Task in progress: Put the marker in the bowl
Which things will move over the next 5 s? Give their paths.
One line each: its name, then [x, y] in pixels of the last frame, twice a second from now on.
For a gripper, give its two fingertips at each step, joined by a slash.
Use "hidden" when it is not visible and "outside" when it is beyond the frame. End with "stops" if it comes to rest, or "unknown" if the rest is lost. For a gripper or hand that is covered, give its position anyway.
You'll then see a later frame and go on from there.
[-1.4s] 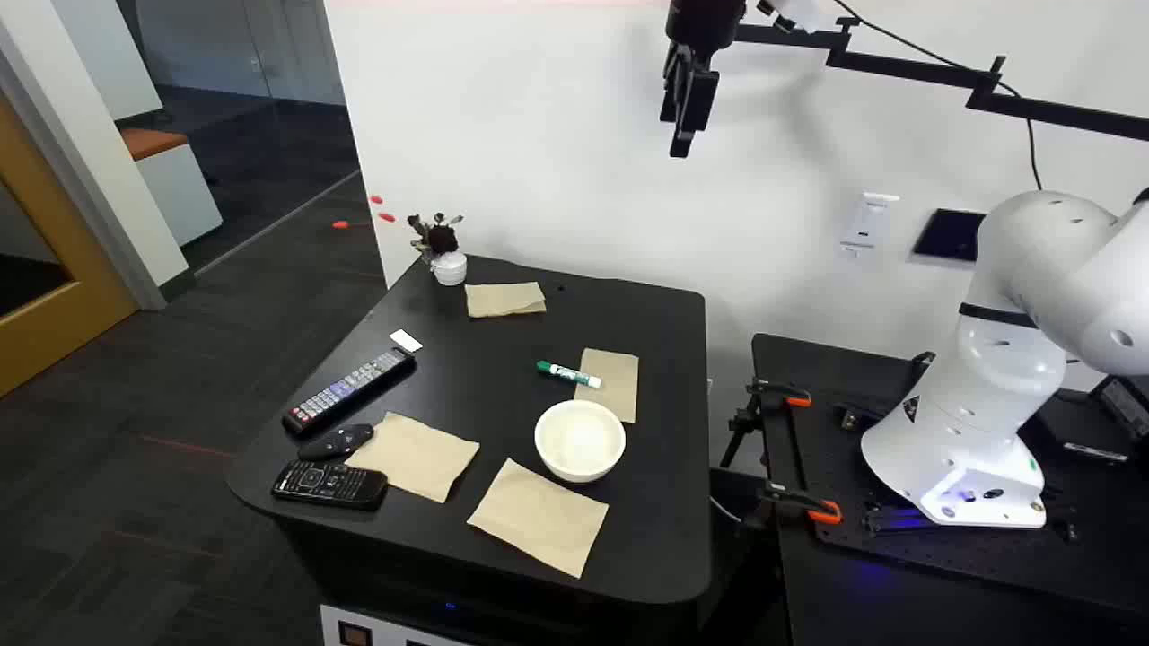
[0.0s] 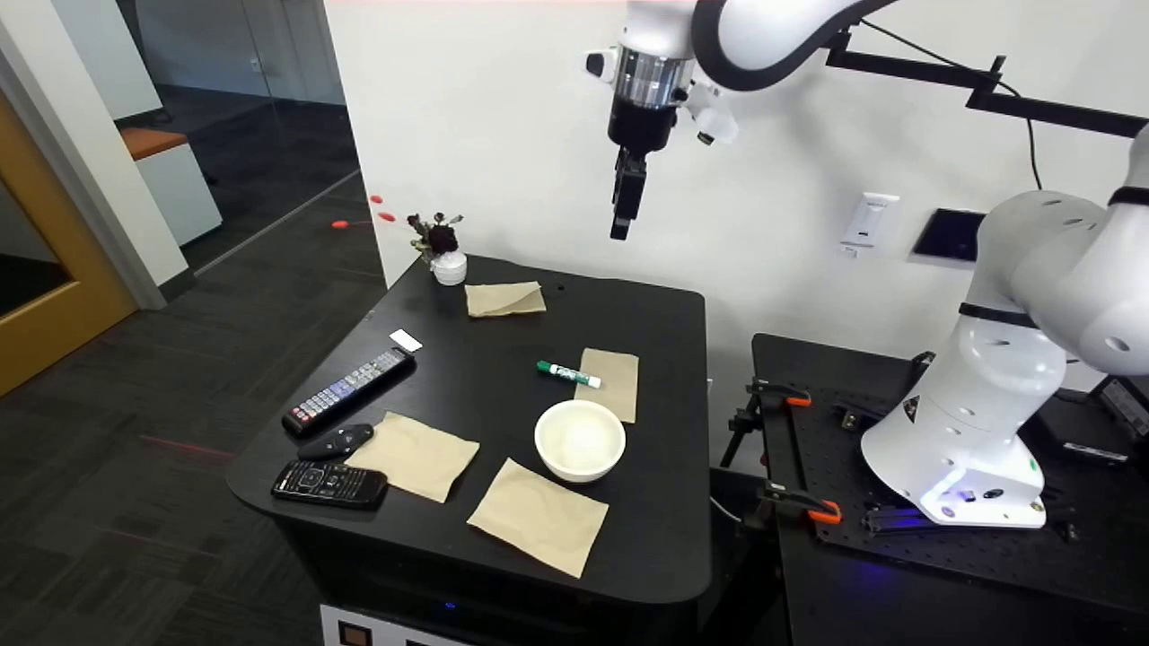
gripper: [617, 204]/[617, 235] [600, 267]/[593, 301] [591, 313]/[581, 348] [578, 334]/[564, 369] [572, 341]/[556, 375] [570, 344]/[553, 378] [572, 348]/[557, 379] [570, 361]/[564, 373] [562, 361]/[559, 368] [539, 337]/[536, 344] [538, 353]/[536, 361]

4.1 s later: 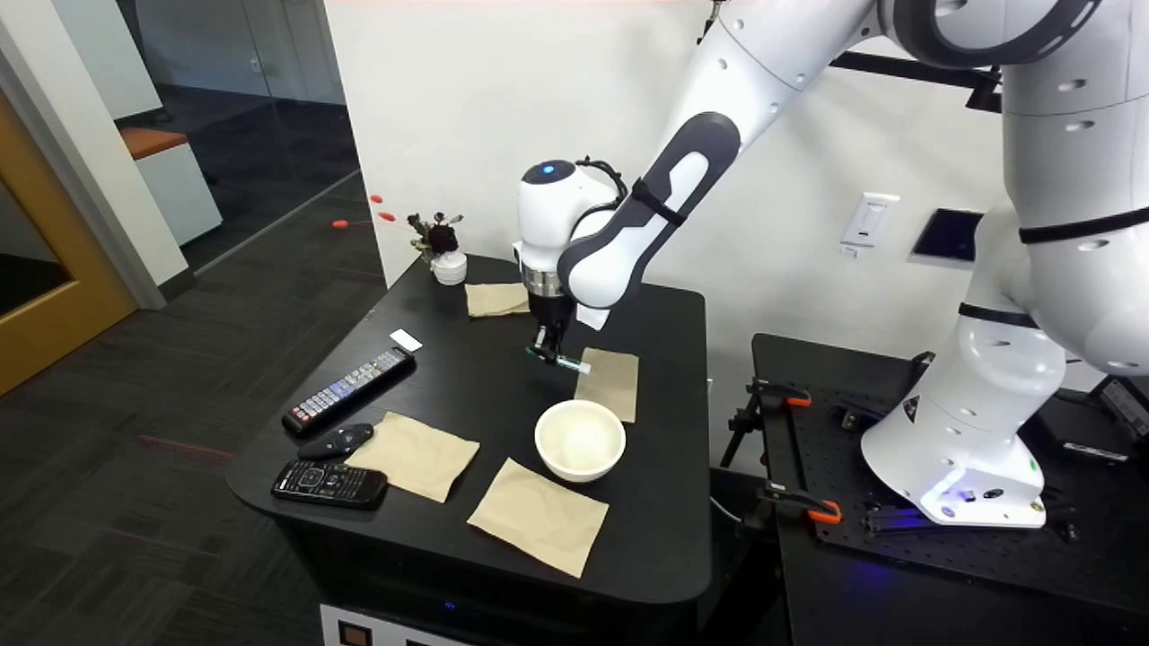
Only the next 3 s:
green and white marker: [558, 359] [553, 364] [548, 370] [563, 389] [569, 403] [571, 417] [565, 436]
gripper: [556, 355]/[552, 362] [536, 334]/[533, 342] [541, 363]/[540, 371] [556, 386]/[559, 394] [561, 398]/[567, 405] [567, 411]/[575, 418] [561, 421]/[569, 428]

